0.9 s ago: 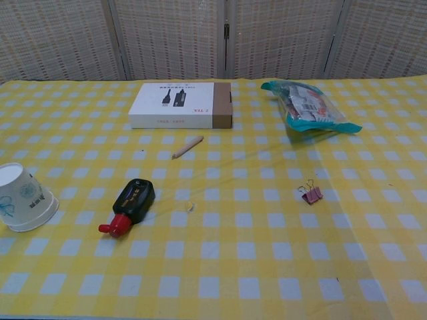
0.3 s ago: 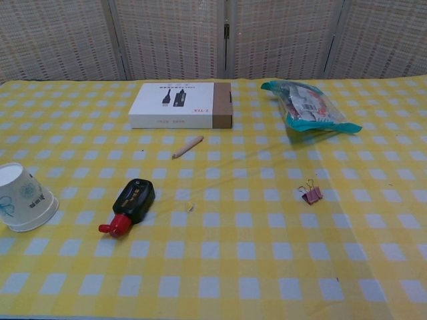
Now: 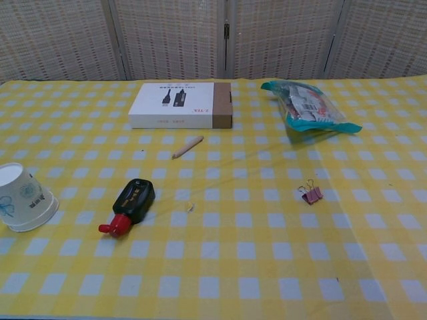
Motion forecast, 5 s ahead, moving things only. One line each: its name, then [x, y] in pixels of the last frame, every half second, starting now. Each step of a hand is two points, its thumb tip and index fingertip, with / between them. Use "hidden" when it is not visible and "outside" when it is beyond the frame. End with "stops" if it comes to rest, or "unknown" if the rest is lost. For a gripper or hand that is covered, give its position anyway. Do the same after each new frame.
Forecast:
white paper cup with blue print: [21, 195] [21, 195] [21, 195] [21, 195] [22, 192] [21, 170] [9, 129] [0, 147] [0, 183] [0, 192] [0, 192]
white paper cup with blue print: [25, 201] [25, 201] [25, 201] [25, 201] [27, 199] [33, 193] stops
black robot hand: outside [0, 175]/[22, 143] [0, 187]/[31, 159] [0, 187]/[29, 165] [0, 184]/[28, 165] [0, 163]/[26, 144] [0, 119]/[4, 96] outside outside [0, 185]/[0, 164] [0, 180]/[0, 152]

